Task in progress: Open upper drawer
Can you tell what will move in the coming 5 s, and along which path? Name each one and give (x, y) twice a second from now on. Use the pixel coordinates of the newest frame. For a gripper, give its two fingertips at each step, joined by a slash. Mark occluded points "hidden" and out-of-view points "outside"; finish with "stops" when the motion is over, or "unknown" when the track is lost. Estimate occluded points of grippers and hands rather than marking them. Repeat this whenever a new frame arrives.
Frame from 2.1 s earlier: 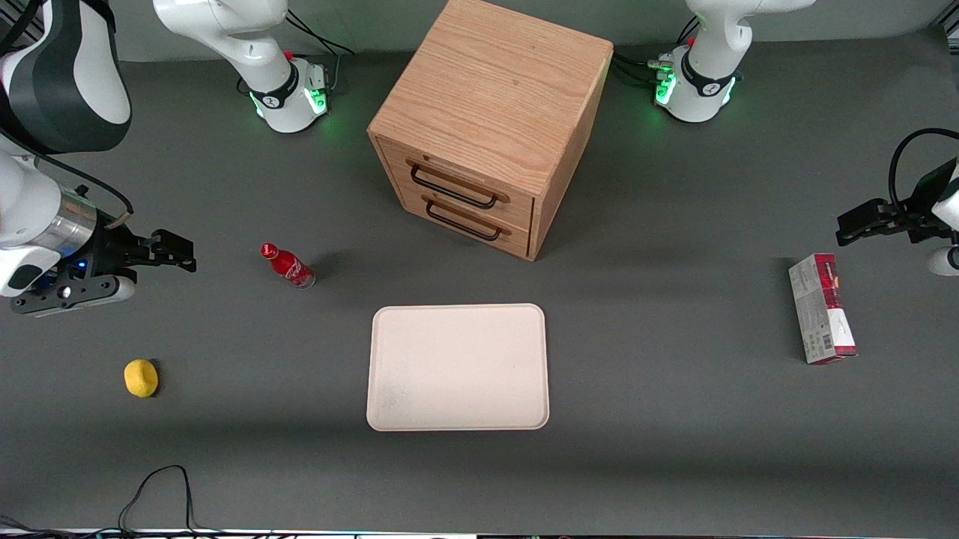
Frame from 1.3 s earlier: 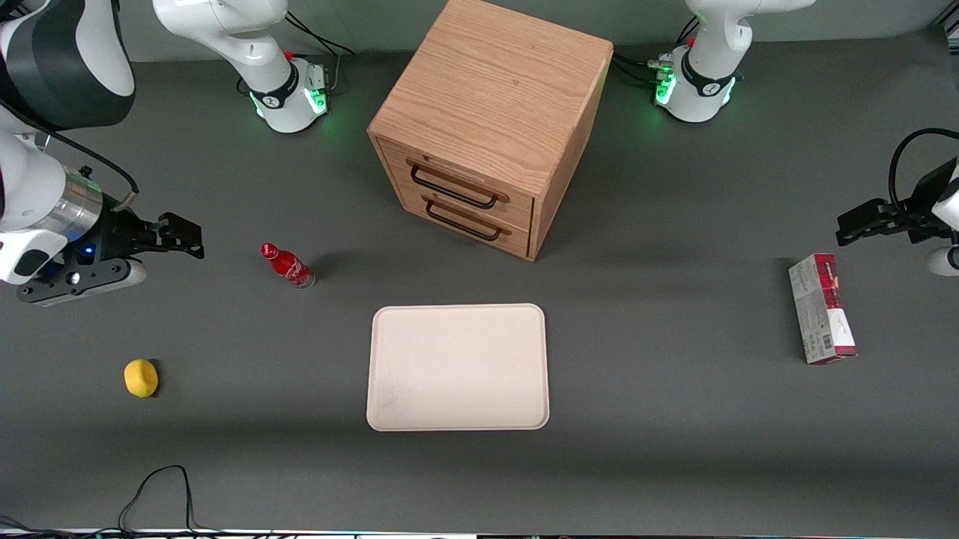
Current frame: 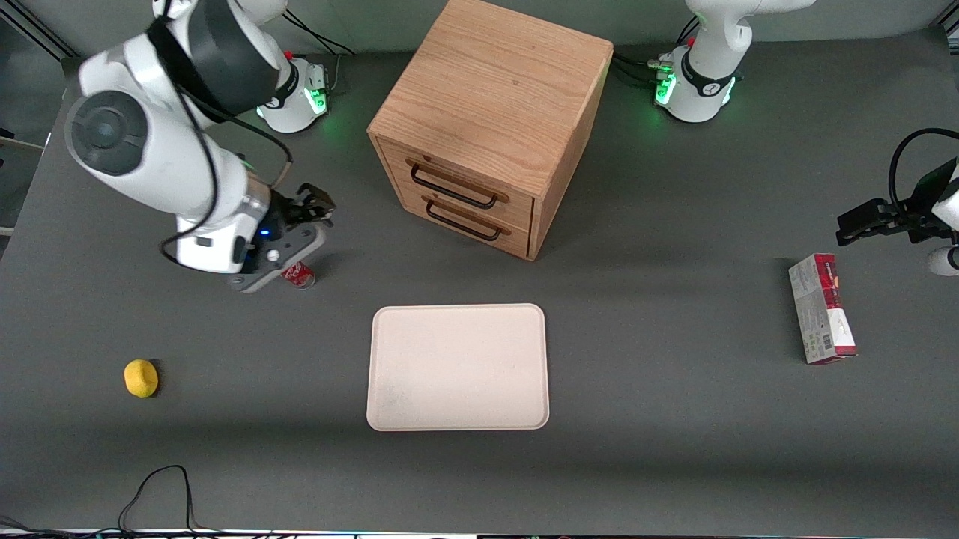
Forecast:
upper wooden drawer with black handle: (484, 121) (484, 121) (484, 121) (484, 121) (484, 121) (484, 121) (484, 121) (482, 126) (473, 143) (470, 150) (466, 159)
gripper: (283, 256)/(328, 224) (368, 258)/(400, 218) (403, 257)/(431, 218) (436, 239)/(461, 197) (436, 237)/(460, 196) (436, 233)/(458, 192) (436, 232)/(455, 191) (436, 235)/(455, 194) (425, 255)/(446, 215) (421, 262)/(443, 222) (413, 272)/(435, 231)

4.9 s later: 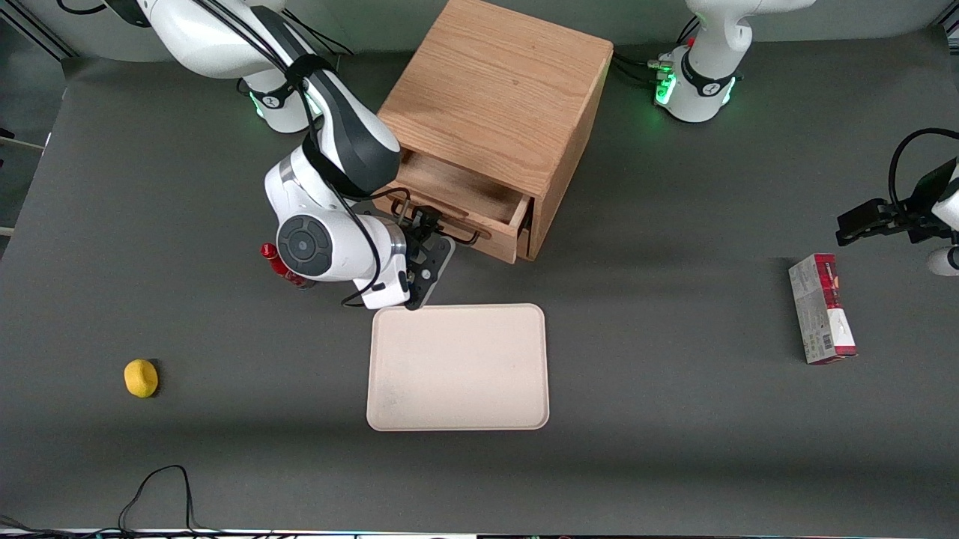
upper wooden drawer with black handle: (468, 156) (462, 167) (450, 190) (443, 207) (435, 220) (430, 233) (424, 245) stops
gripper: (416, 268)/(438, 228) (408, 283)/(431, 242) (394, 309)/(418, 269) (388, 328)/(413, 289) (379, 341)/(405, 301) (371, 352)/(399, 313) (363, 365)/(391, 327) (363, 364)/(391, 327) (357, 372)/(386, 333) (344, 370)/(374, 331) (266, 348)/(299, 308)

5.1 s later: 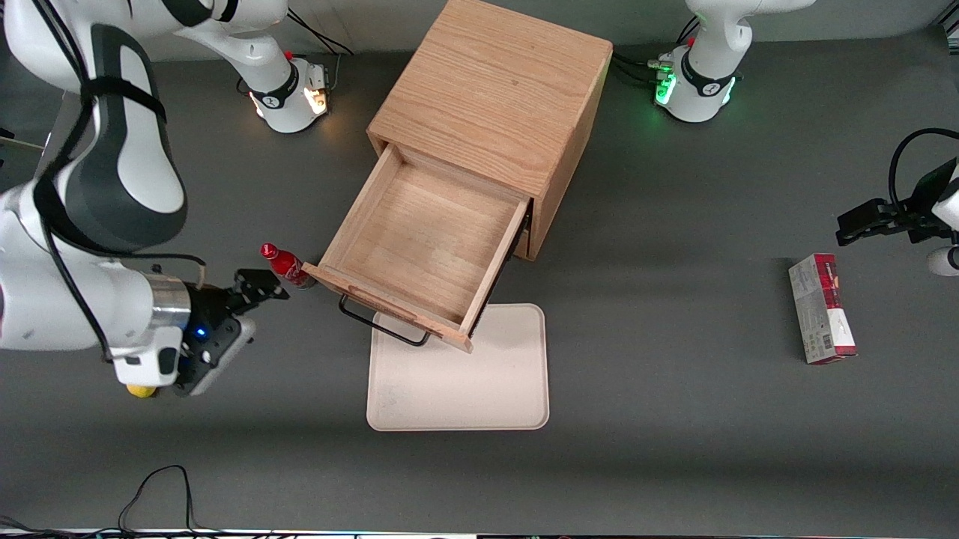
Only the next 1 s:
gripper: (253, 337)/(287, 298) (191, 267)/(234, 240) (134, 228)/(183, 212)

